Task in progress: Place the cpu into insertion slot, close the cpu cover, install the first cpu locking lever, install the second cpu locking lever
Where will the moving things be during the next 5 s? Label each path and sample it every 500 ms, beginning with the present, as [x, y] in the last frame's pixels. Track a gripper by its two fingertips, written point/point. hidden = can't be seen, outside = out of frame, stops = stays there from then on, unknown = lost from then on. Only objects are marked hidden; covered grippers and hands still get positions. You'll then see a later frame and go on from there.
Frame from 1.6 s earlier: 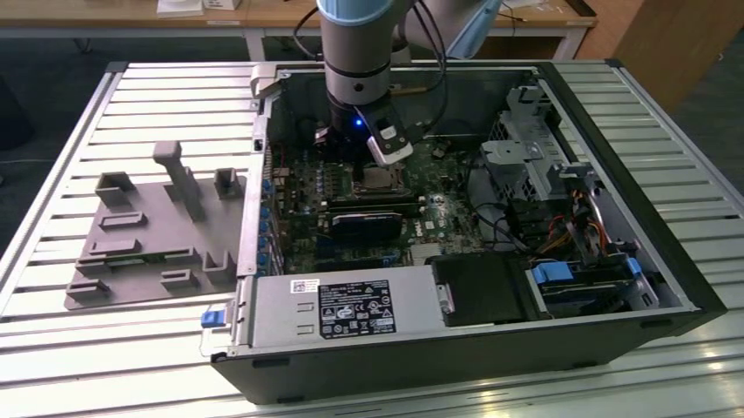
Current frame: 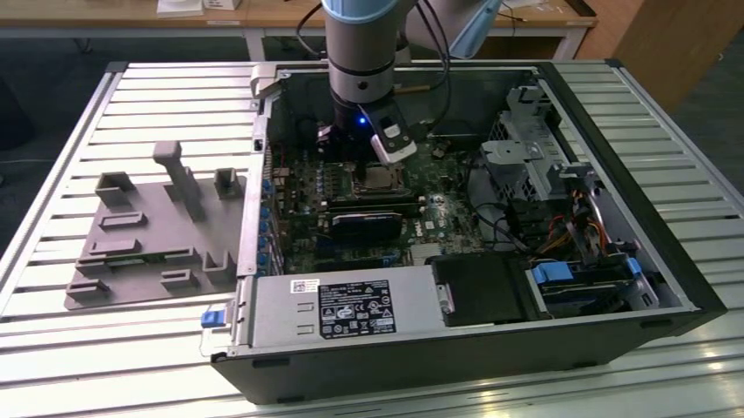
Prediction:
gripper: [361, 174]/[361, 174] [361, 174]/[361, 174] [361, 176]/[360, 176] [363, 175]/[363, 175] [363, 175]/[363, 175] [364, 171]/[363, 171] [364, 171]/[364, 171] [368, 173]/[368, 173] [376, 173]/[376, 173] stops

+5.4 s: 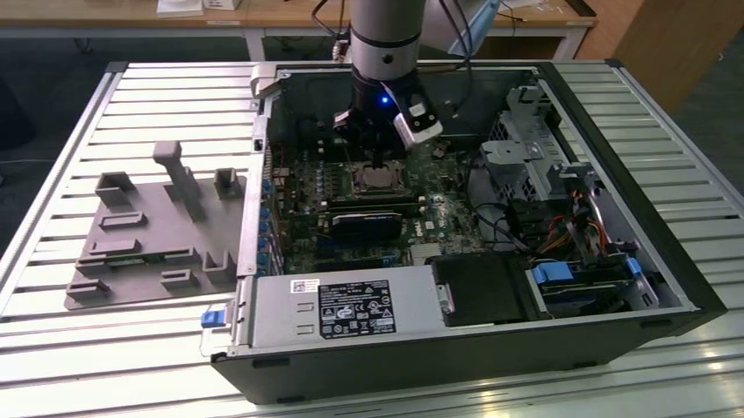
gripper: [377, 167]/[377, 167] [377, 166]/[377, 166] [377, 166]/[377, 166] [377, 166]/[377, 166] [377, 166]/[377, 166] [370, 166]/[370, 166] [359, 166]/[359, 166] [348, 167]/[348, 167] [344, 167]/[344, 167] [340, 165]/[340, 165] [338, 163]/[338, 163]

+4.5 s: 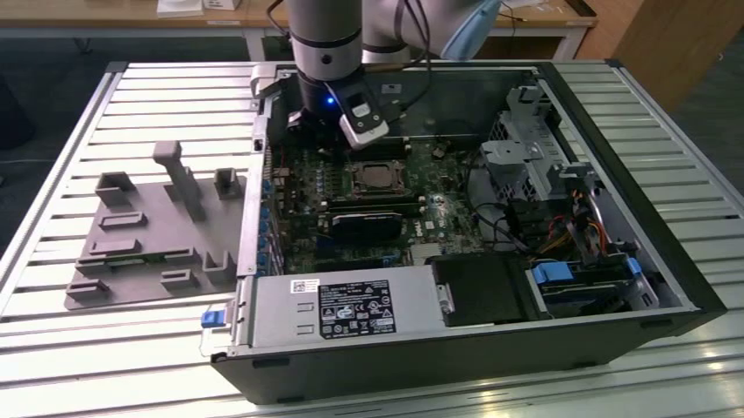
gripper: [340, 165]/[340, 165] [338, 163]/[338, 163] [338, 159]/[338, 159] [337, 155]/[337, 155] [338, 152]/[338, 152] [336, 148]/[336, 148] [334, 143]/[334, 143] [333, 140]/[333, 140] [335, 140]/[334, 140] [341, 140]/[341, 140] [349, 139]/[349, 139]

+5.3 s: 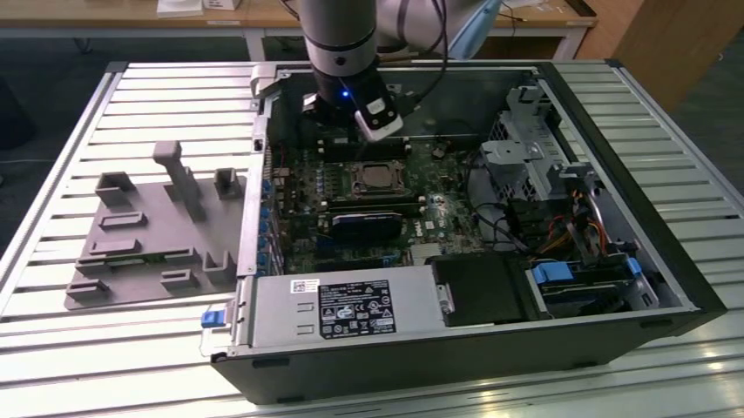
gripper: [354, 139]/[354, 139] [359, 139]/[359, 139] [359, 139]/[359, 139] [361, 141]/[361, 141] [364, 143]/[364, 143] [365, 146]/[365, 146] [368, 147]/[368, 147] [372, 148]/[372, 148] [376, 149]/[376, 149] stops

